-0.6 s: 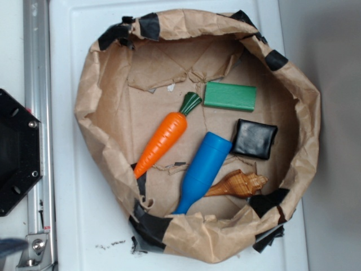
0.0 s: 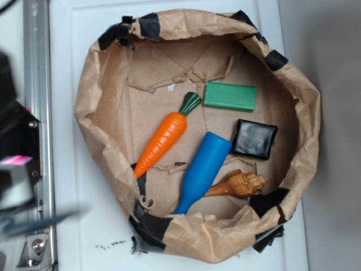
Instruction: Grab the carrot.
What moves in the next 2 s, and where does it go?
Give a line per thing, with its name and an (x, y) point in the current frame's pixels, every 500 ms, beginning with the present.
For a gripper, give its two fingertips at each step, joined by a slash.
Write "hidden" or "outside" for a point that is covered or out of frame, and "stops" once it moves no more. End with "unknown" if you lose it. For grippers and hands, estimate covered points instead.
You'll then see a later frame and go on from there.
orange toy carrot: (165, 136) (165, 136) (166, 137) (168, 141) (162, 129)
blue plastic bottle: (202, 172) (202, 172) (208, 173) (222, 176) (214, 177)
green block: (230, 97) (230, 97) (232, 97) (238, 98) (239, 98)
brown conch shell: (238, 185) (238, 185) (243, 187) (254, 194) (248, 195)
black robot gripper: outside outside (147, 149)/(159, 95) (171, 160)/(183, 105) (164, 150)/(180, 96)

